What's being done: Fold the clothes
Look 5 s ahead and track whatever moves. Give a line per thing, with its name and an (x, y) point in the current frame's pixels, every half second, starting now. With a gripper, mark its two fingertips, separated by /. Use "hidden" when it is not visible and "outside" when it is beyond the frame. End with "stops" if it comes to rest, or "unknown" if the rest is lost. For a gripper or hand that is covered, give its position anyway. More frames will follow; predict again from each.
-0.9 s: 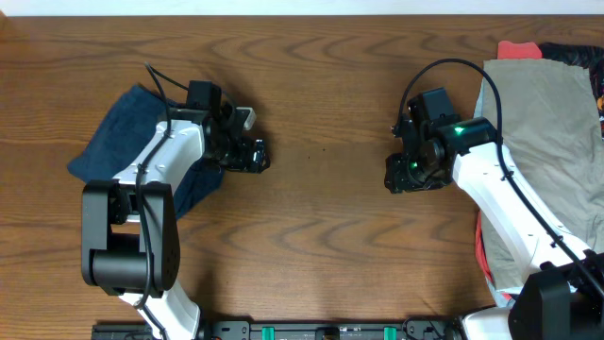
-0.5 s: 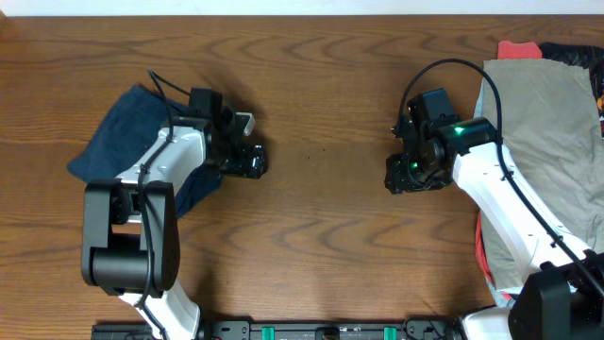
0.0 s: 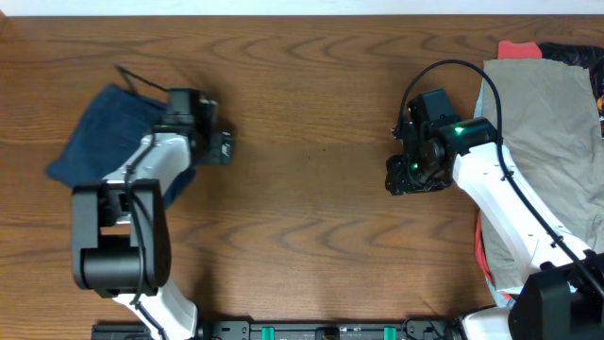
folded navy blue shorts: (127, 149) (102, 149) stops
robot's left gripper: (184, 145)/(221, 147) (186, 142)/(225, 140) (235, 179)/(274, 184) (183, 181)/(229, 177) (158, 184)/(212, 183) (142, 227)/(200, 226) stops
robot's right gripper: (388, 185)/(409, 183) (383, 182)/(412, 180) (375, 169)/(419, 168) (392, 183)/(437, 186) (407, 167)/(457, 168) (408, 204)/(458, 199) (409, 212)/(459, 207) (418, 208)/(469, 203) (434, 197)/(488, 190) (430, 193)/(482, 185) (430, 193)/(482, 186)

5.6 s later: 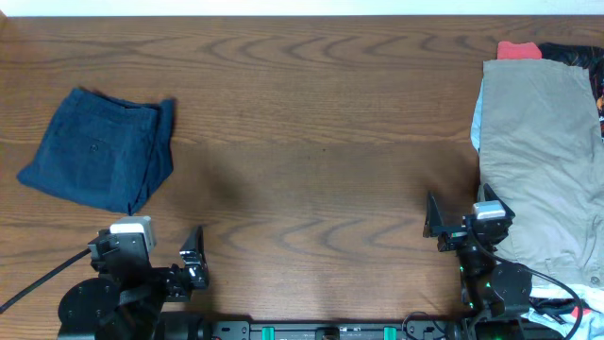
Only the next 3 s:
robot's left gripper: (142, 228)/(200, 227) (142, 228)/(200, 227) (147, 234)/(202, 231) (166, 207)/(214, 205) (163, 191)/(212, 191) stops

